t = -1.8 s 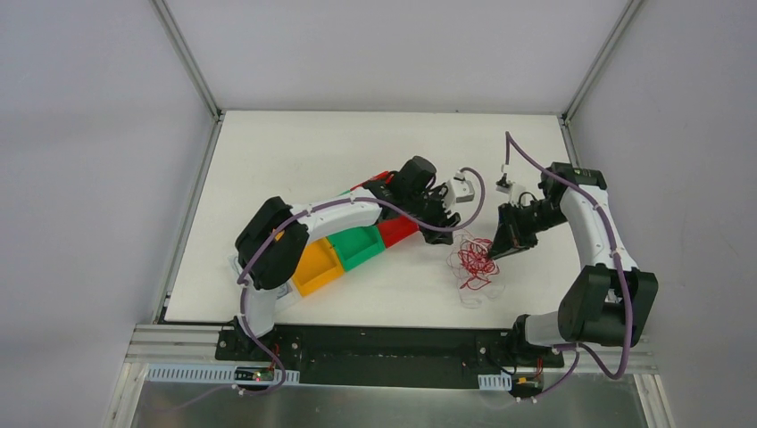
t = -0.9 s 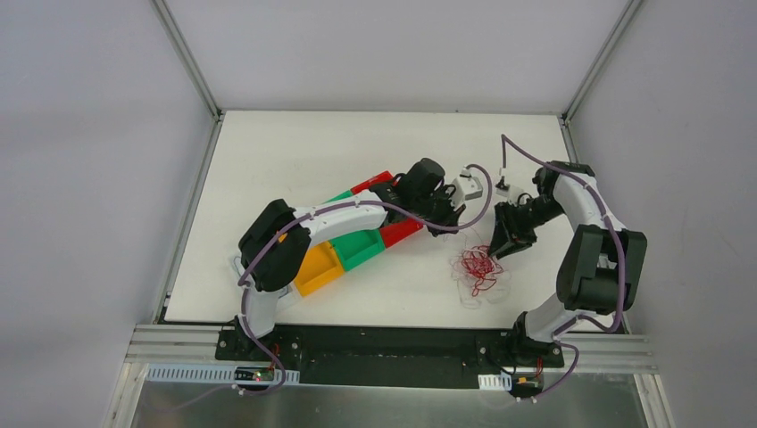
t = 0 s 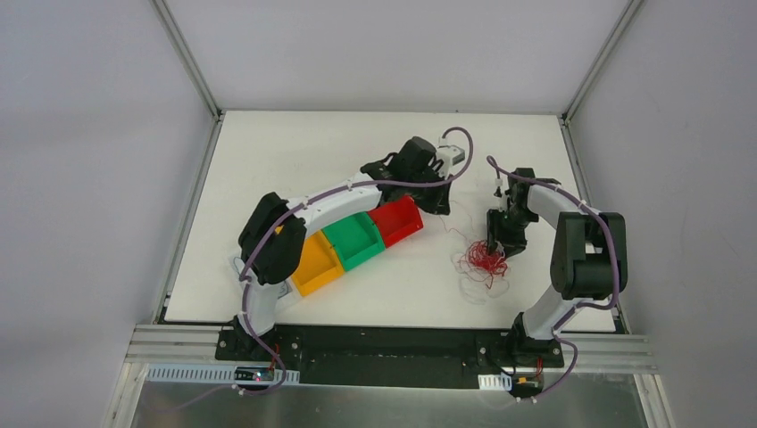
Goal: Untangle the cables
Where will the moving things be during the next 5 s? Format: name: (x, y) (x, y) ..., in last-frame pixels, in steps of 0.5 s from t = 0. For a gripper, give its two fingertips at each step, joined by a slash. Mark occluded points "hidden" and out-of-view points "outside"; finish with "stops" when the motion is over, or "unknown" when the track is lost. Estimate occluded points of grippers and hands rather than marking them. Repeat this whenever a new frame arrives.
thin pink cable: (471, 252) (474, 221) (472, 199) (456, 173) (464, 208) (472, 222) stops
thin pink cable: (480, 264) (493, 259) (502, 255) (503, 243) (503, 235) (503, 234) (500, 235) stops
red cable: (485, 260) (499, 254) (507, 250) (507, 238) (507, 230) (507, 229) (504, 230) stops
thin white cable: (479, 277) (492, 272) (501, 270) (498, 268) (493, 262) (497, 260) stops
robot's left gripper: (448, 210)/(449, 211) (449, 104)/(450, 105) (415, 69)/(416, 70) (374, 41)/(376, 42) (406, 81)/(418, 86) (463, 175)/(471, 186) (497, 205)/(503, 215) (508, 209)/(513, 217) (507, 213)/(513, 218) (508, 213)/(513, 217) (514, 209)/(514, 210)
robot's right gripper: (488, 256)/(502, 258) (505, 248)/(520, 250) (507, 251)/(520, 254) (508, 241)/(508, 241) (508, 234)/(508, 234) (509, 232)/(510, 232) (505, 230)/(505, 230) (499, 230)/(499, 230) (499, 230)/(499, 230) (501, 226)/(501, 226) (503, 226)/(511, 230)

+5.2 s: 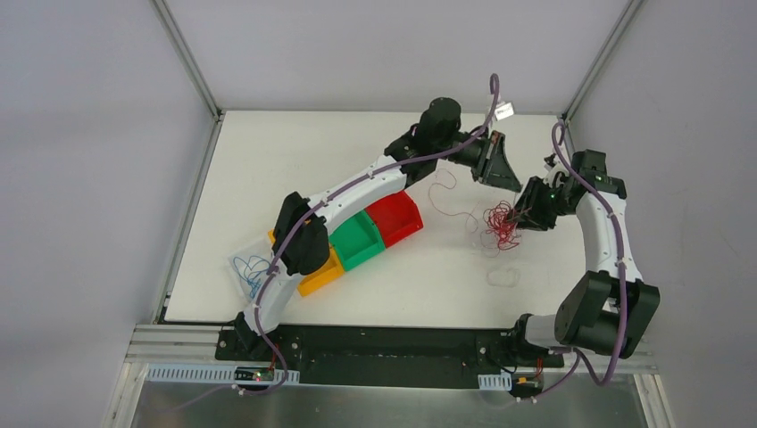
thin pink cable: (472, 218) (492, 209) (493, 180) (481, 159) (472, 150) (461, 151) (464, 154) (462, 166) (438, 177) (413, 188) (391, 196)
red cable: (502, 225) (502, 238) stops
robot's left gripper: (523, 187)/(523, 187) (517, 107)/(517, 108) (474, 20)/(475, 21) outside outside outside (421, 11)/(422, 12) (394, 101)/(395, 102) (394, 125)/(395, 126) (400, 145)/(400, 145) (378, 148)/(378, 148)
robot's right gripper: (506, 220)/(513, 224) (504, 228)/(512, 234) (509, 238)/(518, 243) (514, 228)/(533, 232) (482, 227)/(502, 219) (478, 212)/(483, 211) (485, 172)/(485, 172) (509, 118)/(509, 118) (511, 62)/(511, 62) (425, 139)/(425, 139) (389, 172)/(389, 172)

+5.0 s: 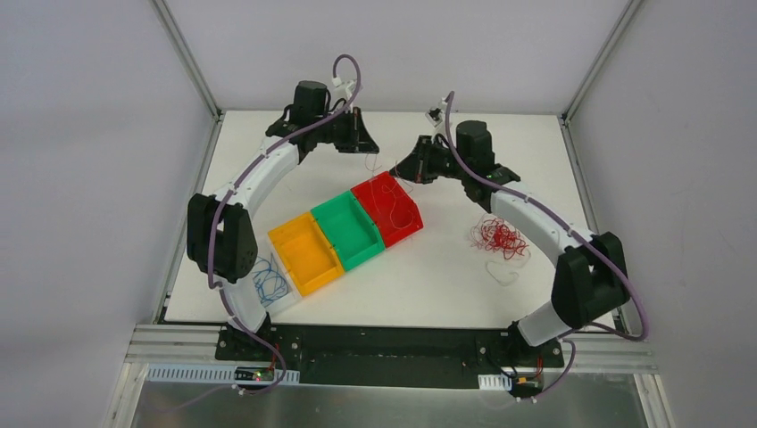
thin pink cable: (497, 236) (497, 236) (497, 236) (497, 236) (497, 237) (498, 238) (499, 239) (499, 239) (500, 239) (502, 237) (504, 213)
robot's left gripper: (380, 148)/(380, 149) (384, 158)/(385, 158) (386, 186)/(387, 185) (374, 177)/(394, 178) (403, 144)/(422, 158) (473, 232)/(485, 242) (480, 231)/(487, 235) (486, 228)/(492, 232) (496, 220)/(503, 225) (502, 231)/(503, 231) (525, 164)/(525, 164)
robot's right gripper: (390, 172)/(390, 172) (394, 186)/(394, 186) (401, 201)/(401, 201) (398, 191)/(406, 189) (480, 202)/(496, 201) (504, 241)/(519, 245) (502, 235)/(513, 239) (502, 236)/(513, 240) (502, 235)/(512, 239) (503, 234)/(513, 238) (509, 235)/(518, 238)

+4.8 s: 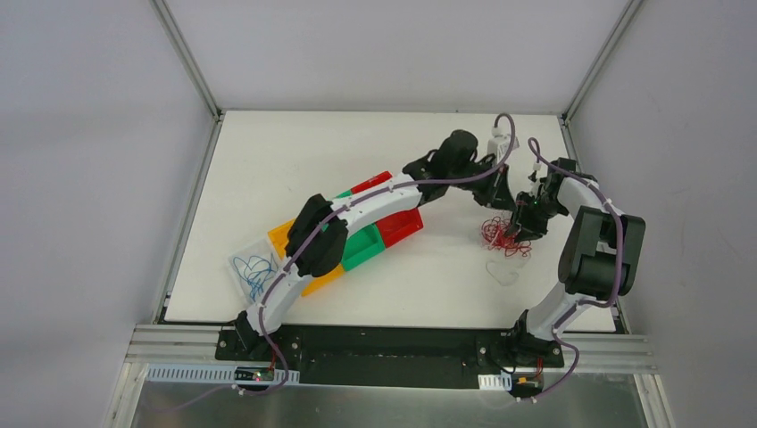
thin pink cable: (504, 233) (503, 183) (492, 148) (475, 123) (442, 126) (440, 129) (445, 129) (430, 134) (404, 133) (397, 132) (389, 154)
thin white cable: (503, 259) (505, 249) stops
robot's left gripper: (517, 206)/(517, 207) (514, 85)/(514, 86) (483, 26)/(483, 28) (477, 26)/(478, 28) (462, 42)/(463, 43) (460, 58)/(461, 59) (454, 53)/(455, 53) (449, 57)/(450, 59) (417, 40)/(418, 40) (413, 42)/(414, 42) (394, 74)/(395, 74)
robot's right gripper: (505, 235)/(515, 239) (513, 235)/(522, 238) (517, 236)/(527, 238) (513, 205)/(529, 204) (486, 214)/(501, 209) (443, 199)/(459, 185) (439, 188)/(439, 188) (413, 195)/(427, 174) (415, 186)/(415, 186) (393, 183)/(402, 165) (389, 187)/(389, 187)

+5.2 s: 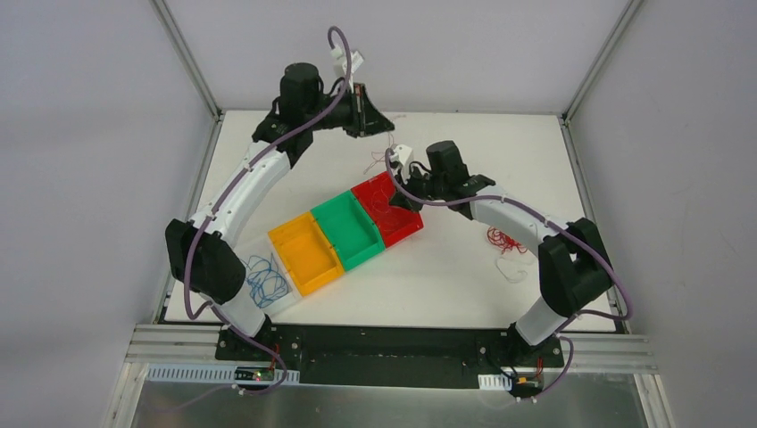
thin pink cable: (383, 173) (384, 204) (388, 210) stops
red cable: (511, 236) (511, 236) (511, 236) (511, 236) (511, 236) (512, 236) (512, 237) (512, 236) (512, 220) (496, 186) (481, 170)
robot's left gripper: (394, 124)/(395, 124) (388, 180)/(389, 180) (388, 197)/(389, 197) (395, 208)/(397, 210) (389, 188)/(402, 198) (461, 170)/(474, 185) (486, 235)/(499, 244) (487, 228)/(488, 229) (465, 134)/(466, 135) (392, 22)/(393, 22) outside
robot's right gripper: (389, 202)/(389, 202) (396, 212)/(398, 208) (408, 211)/(416, 203) (423, 203)/(432, 193) (444, 204)/(456, 195) (516, 232)/(529, 231) (524, 231)/(536, 234) (533, 235)/(533, 235) (546, 237)/(546, 237) (549, 242)/(549, 242) (549, 242)/(549, 242)

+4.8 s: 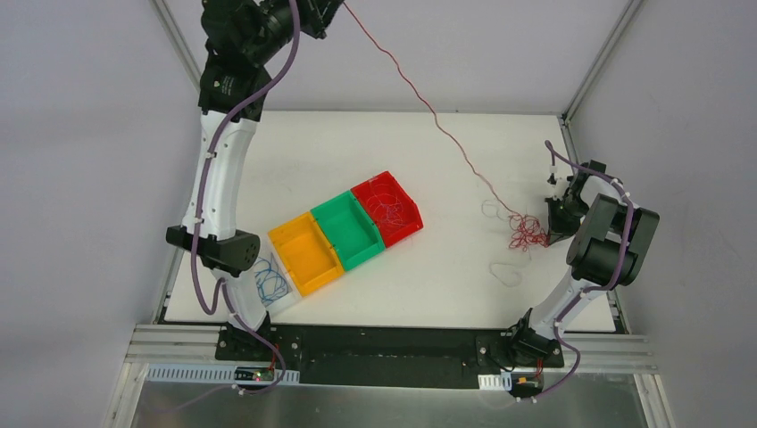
red cable: (484, 174) (477, 163) (476, 160) (481, 157) (450, 176) (405, 163) (410, 163) (412, 163) (413, 167) (445, 181) (454, 152)
thin white cable: (507, 244) (510, 244) (516, 243) (524, 244) stops
robot's left gripper: outside outside outside outside outside outside outside outside outside (392, 46)/(393, 47) (394, 92)/(396, 93)
robot's right gripper: (549, 242)/(549, 242) (548, 243)/(549, 243) (547, 243)/(559, 244) (560, 235)/(580, 239) (554, 202)/(567, 213) (502, 193)/(524, 195) (414, 185)/(431, 171) (385, 198)/(399, 184) (403, 173)/(403, 173) (442, 138)/(442, 138) (475, 115)/(475, 115)

